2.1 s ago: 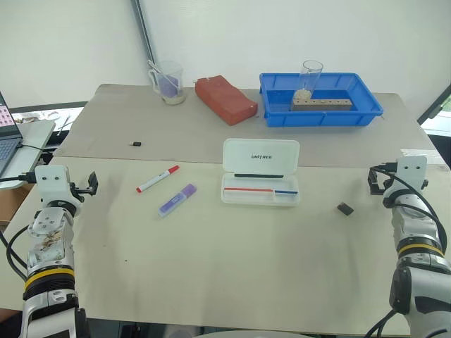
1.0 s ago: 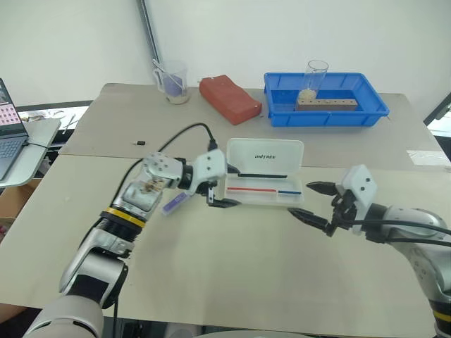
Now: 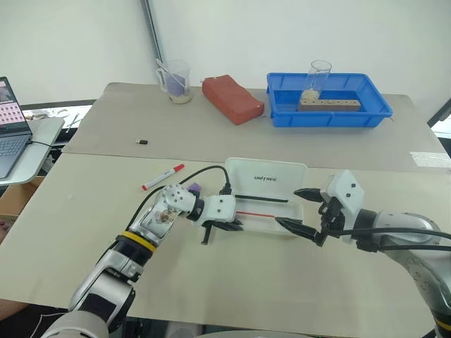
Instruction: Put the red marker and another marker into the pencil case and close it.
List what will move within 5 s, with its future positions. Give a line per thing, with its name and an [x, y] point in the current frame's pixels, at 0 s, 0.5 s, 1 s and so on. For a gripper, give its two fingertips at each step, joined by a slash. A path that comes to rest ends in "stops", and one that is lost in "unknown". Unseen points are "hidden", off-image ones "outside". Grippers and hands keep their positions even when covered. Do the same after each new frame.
white marker with red cap: [160, 178] [160, 178] [160, 178] [160, 177] [160, 175] [192, 181] [229, 196] [259, 208] stops
purple highlighter marker: [179, 199] [179, 199] [179, 199] [179, 199] [179, 199] hidden hidden [179, 199] [189, 187] [199, 175] [230, 194]
left gripper: [244, 230]/[243, 224] [241, 251]/[245, 220] [228, 186]/[221, 154] [190, 176]/[181, 159] [160, 183]/[156, 179] [189, 189]/[186, 177] [224, 207]/[223, 183] [249, 208]/[248, 177] [233, 196]/[230, 172] [217, 184]/[213, 168] [229, 202]/[227, 189]
right gripper: [275, 219]/[293, 192] [273, 222]/[290, 195] [267, 201]/[283, 170] [240, 195]/[255, 160] [219, 191]/[233, 154] [238, 201]/[254, 167] [257, 212]/[273, 181] [270, 220]/[285, 190] [270, 221]/[284, 192] [269, 222]/[283, 193] [276, 223]/[291, 196]

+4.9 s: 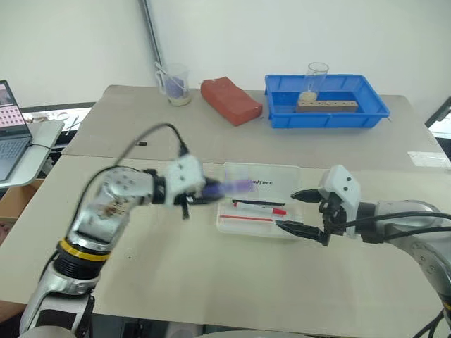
translucent white pencil case: [260, 201] [260, 201] [260, 201] [260, 201] [260, 201] [260, 201] [260, 201] [260, 201] [260, 201] [266, 206] [266, 214]
purple highlighter marker: [226, 188] [246, 218] [246, 224] [246, 224] [246, 224] [246, 224] [246, 224] [246, 224] [246, 224] [250, 230] hidden
small black eraser: hidden hidden hidden hidden [350, 211] [311, 206] [290, 226] [290, 229] [290, 229] [295, 232] hidden
left gripper: [225, 196]/[223, 184] [244, 225]/[244, 211] [245, 238]/[248, 204] [259, 229]/[259, 190] [269, 223]/[267, 179] [263, 230]/[263, 188] [257, 249]/[259, 206] [243, 249]/[244, 209] [221, 135]/[217, 133] [237, 163]/[233, 160] [231, 175]/[224, 162]
right gripper: [275, 223]/[290, 196] [283, 227]/[299, 199] [289, 225]/[307, 200] [318, 220]/[333, 203] [342, 214]/[350, 207] [307, 210]/[305, 205] [287, 230]/[285, 225] [285, 236]/[288, 206] [273, 189]/[292, 161] [263, 184]/[283, 153] [277, 194]/[295, 165]

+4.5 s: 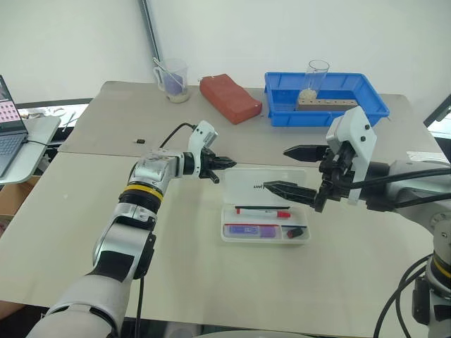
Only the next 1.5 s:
translucent white pencil case: [266, 206] [266, 214] [267, 222] [268, 228]
left gripper: [237, 163]/[233, 160] [231, 175]/[224, 162] [225, 187]/[216, 164] [206, 188]/[192, 161]
right gripper: [263, 184]/[283, 153] [277, 194]/[295, 165] [291, 204]/[307, 177] [306, 209]/[321, 185]

